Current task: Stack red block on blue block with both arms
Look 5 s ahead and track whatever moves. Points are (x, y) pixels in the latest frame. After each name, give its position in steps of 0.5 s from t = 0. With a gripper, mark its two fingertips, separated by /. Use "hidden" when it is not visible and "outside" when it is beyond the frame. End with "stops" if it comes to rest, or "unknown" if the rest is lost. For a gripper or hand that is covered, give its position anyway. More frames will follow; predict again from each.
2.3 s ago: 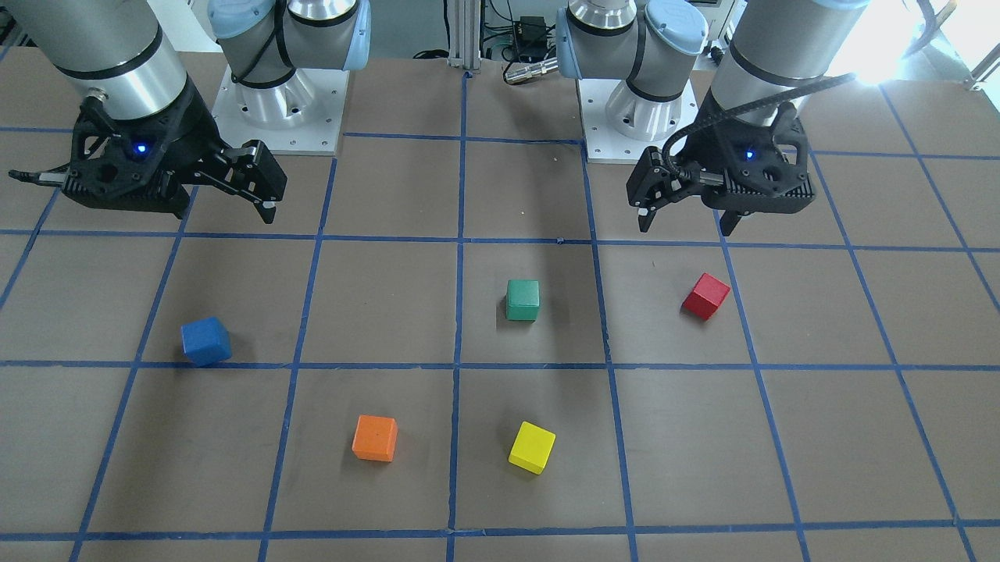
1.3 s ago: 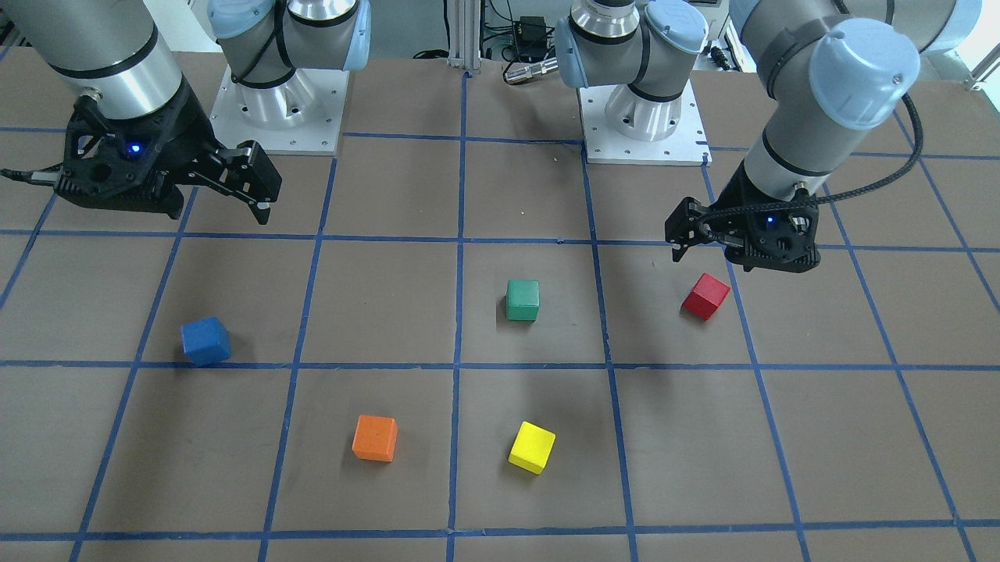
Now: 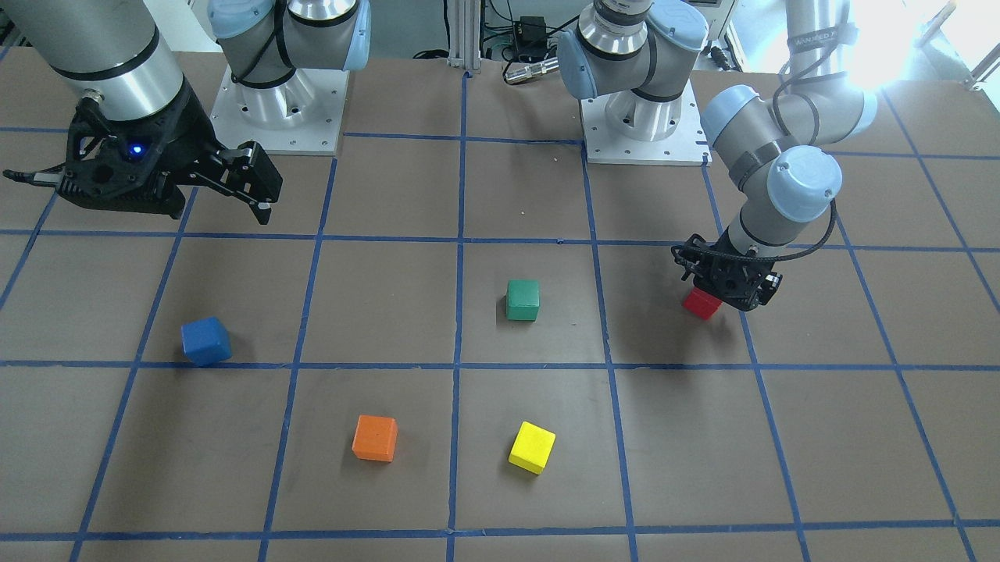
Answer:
red block: (705, 298) (706, 300) (641, 305) (570, 311) (499, 317) hidden hidden hidden (422, 333) stops
robot's left gripper: (733, 302)/(686, 278) (724, 308)/(690, 291) (735, 317)/(704, 306) (672, 320)/(636, 314) (528, 317)/(492, 312) (447, 320)/(414, 318) (439, 330)/(406, 328) (458, 327)/(400, 324) (552, 327)/(484, 327) (667, 292)/(593, 292) (715, 274)/(641, 272)
robot's right gripper: (264, 218)/(184, 213) (264, 218)/(185, 213) (264, 218)/(185, 213) (265, 218)/(185, 213) (263, 217)/(183, 212) (262, 217)/(182, 212) (262, 217)/(182, 212) (264, 218)/(184, 213) (266, 220)/(188, 220) (263, 271)/(192, 273) (243, 289)/(180, 294)

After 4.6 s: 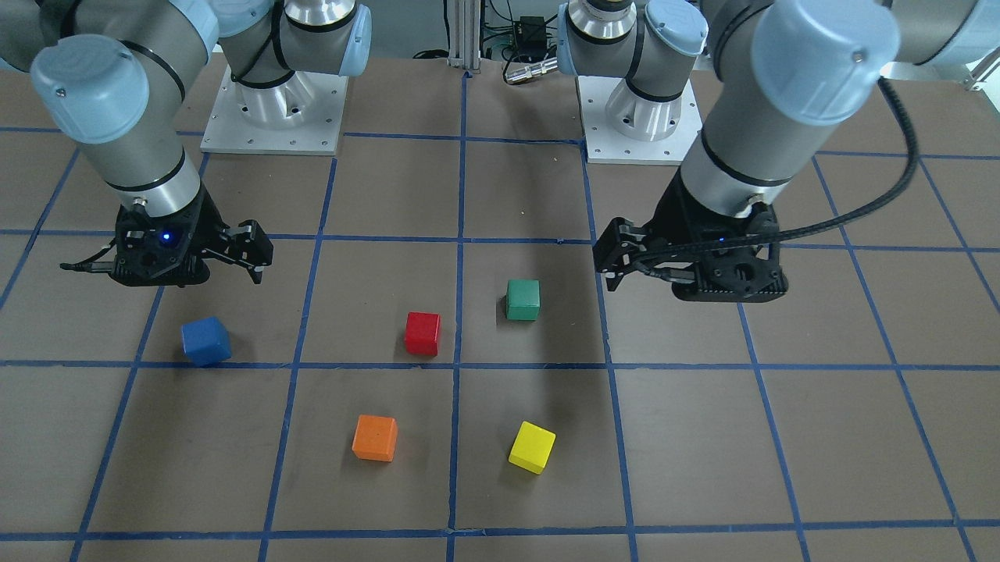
blue block: (205, 340) (205, 340) (205, 341) (207, 342) (222, 342) (282, 338) (343, 334) (385, 328) (411, 321) (420, 318) (420, 318)
robot's left gripper: (681, 288)/(607, 287) (715, 273)/(641, 271) (715, 267)/(641, 265) (711, 265)/(638, 263) stops
robot's right gripper: (259, 277)/(189, 280) (242, 289)/(179, 296) (225, 307)/(164, 322) (225, 321)/(170, 340) (229, 337)/(194, 348) (253, 350)/(217, 356) (358, 339)/(321, 342) (419, 317)/(383, 315) (438, 313)/(402, 310) stops

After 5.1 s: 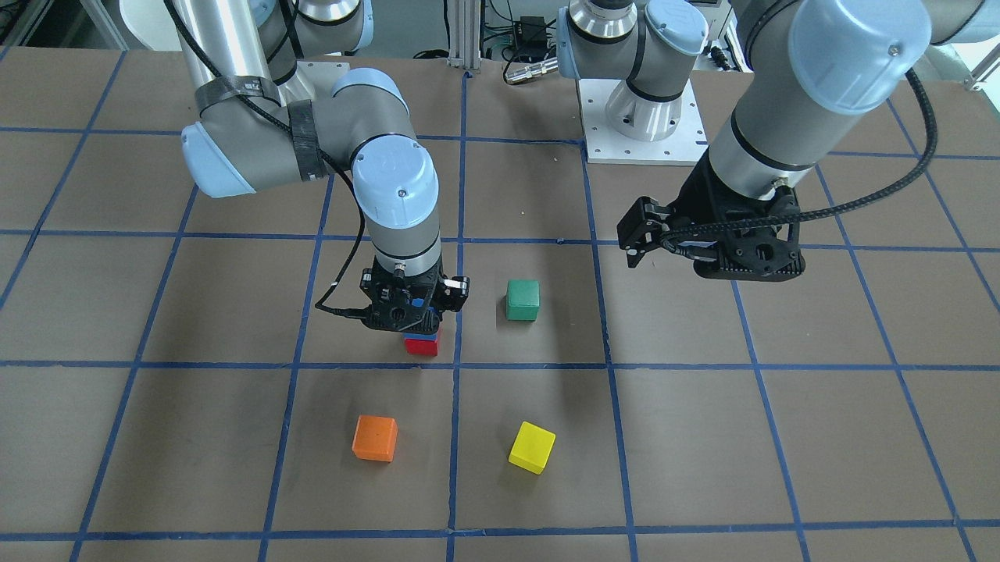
robot's left gripper: (704, 265)/(632, 262) (704, 265)/(633, 262) (705, 265)/(633, 262) (704, 266)/(633, 263) (704, 266)/(633, 263) (704, 267)/(633, 264) (702, 268)/(631, 266) (681, 262)/(610, 258) (672, 248)/(599, 242) stops
robot's right gripper: (439, 315)/(405, 312) (440, 314)/(406, 311) (441, 316)/(407, 313) (440, 315)/(405, 312) (447, 314)/(396, 310) (412, 291)/(346, 286) (327, 238)/(253, 232) (287, 209)/(207, 202) (289, 192)/(210, 185) (281, 208)/(197, 201) (287, 209)/(204, 201)

